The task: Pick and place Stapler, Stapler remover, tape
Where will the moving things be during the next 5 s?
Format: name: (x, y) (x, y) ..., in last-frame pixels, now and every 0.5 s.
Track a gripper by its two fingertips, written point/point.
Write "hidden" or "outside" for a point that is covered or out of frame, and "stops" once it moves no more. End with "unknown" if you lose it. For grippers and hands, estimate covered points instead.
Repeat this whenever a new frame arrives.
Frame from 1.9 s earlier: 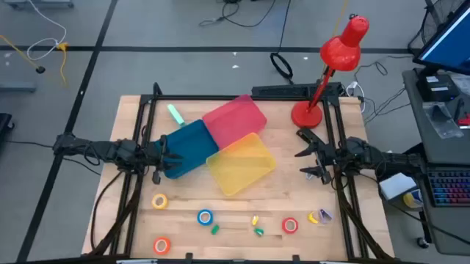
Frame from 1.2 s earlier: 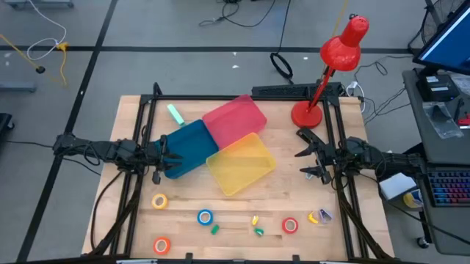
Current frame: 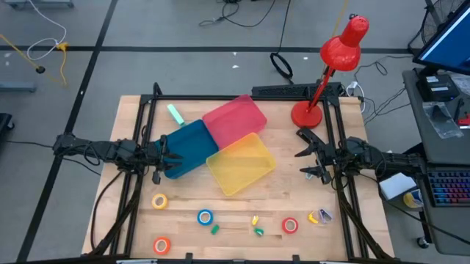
robot's left gripper: (184, 159)/(184, 164) (184, 159)/(184, 164) (181, 152)/(180, 156) (179, 140)/(178, 144) (178, 138)/(178, 142) stops
robot's right gripper: (299, 169)/(295, 156) (301, 166)/(296, 156) (316, 158)/(309, 145) (315, 144)/(312, 131) (293, 141)/(294, 131) (304, 142)/(313, 136) (298, 137)/(305, 129) (309, 135)/(319, 129) (316, 140)/(326, 134) (314, 142)/(323, 135) (319, 152)/(328, 146)

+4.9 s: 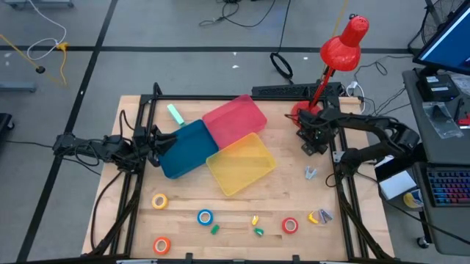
black stapler: (312, 140) (312, 140) (312, 140) (312, 140) (313, 141) (312, 141) (298, 137) (285, 132) (271, 129) (256, 130) (242, 131)
robot's right gripper: (317, 151)/(326, 144) (317, 153)/(326, 146) (312, 149)/(321, 143) (316, 152)/(325, 146) (317, 150)/(323, 147) (323, 155)/(328, 152) (310, 168)/(314, 165) (276, 152)/(276, 149) (265, 143)/(267, 140) (255, 139)/(259, 134) (254, 128)/(255, 122)

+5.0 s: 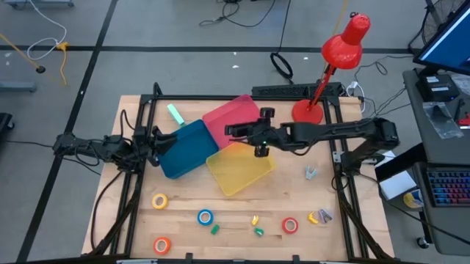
robot's left gripper: (178, 135)/(178, 139) (178, 135)/(178, 139) (178, 135)/(178, 138) (178, 134)/(178, 137) (178, 134)/(178, 137) (178, 134)/(178, 137) (178, 134)/(178, 137) (178, 134)/(178, 137) (178, 134)/(178, 137) (177, 134)/(177, 137) (173, 126)/(172, 128)
robot's right gripper: (254, 128)/(255, 122) (251, 118)/(249, 113) (259, 113)/(256, 109) (251, 116)/(248, 110) (250, 119)/(248, 114) (251, 125)/(248, 120) (251, 126)/(249, 121) (250, 125)/(247, 118) (252, 121)/(249, 114) (251, 115)/(250, 108) (273, 109)/(273, 108)

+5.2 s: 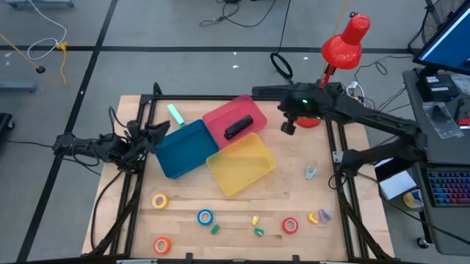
robot's left gripper: (170, 121)/(171, 123) (168, 115)/(169, 117) (163, 92)/(167, 93) (176, 79)/(181, 82) (174, 97)/(178, 96) (176, 103)/(181, 102) (170, 109)/(179, 107) (170, 112)/(181, 106) (175, 120)/(185, 113) (173, 127)/(182, 120) (172, 122)/(177, 119)
robot's right gripper: (279, 109)/(279, 108) (295, 108)/(295, 108) (305, 109)/(305, 109) stops

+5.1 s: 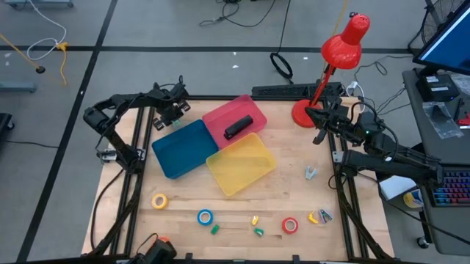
mint green stapler: (173, 114) (175, 88) (192, 74) (213, 85) (232, 103) (232, 109) (228, 114) (226, 117) stops
robot's left gripper: (172, 121)/(176, 118) (172, 100)/(177, 97) (194, 82)/(198, 82) (210, 90)/(215, 92) (225, 109)/(229, 113) (225, 112)/(228, 116) (220, 118)/(224, 122) (217, 120)/(220, 124) (217, 120)/(221, 125) (215, 119)/(221, 127) (211, 114)/(219, 124)
robot's right gripper: (304, 109)/(304, 109) (304, 109)/(304, 109) (300, 110)/(300, 110) (299, 112)/(299, 112) (301, 121)/(301, 121) stops

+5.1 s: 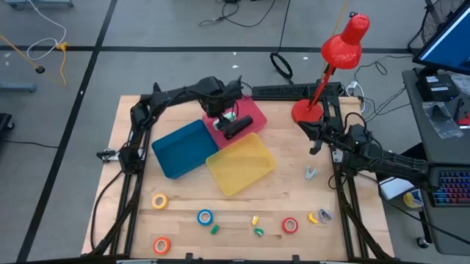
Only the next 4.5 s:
robot's left gripper: (210, 117)/(218, 128) (210, 144)/(216, 157) (208, 171)/(215, 185) (212, 205)/(224, 217) (215, 227)/(227, 238) (215, 231)/(228, 241) (210, 229)/(223, 238) (212, 229)/(224, 238) (213, 230)/(225, 239) (217, 233)/(220, 235)

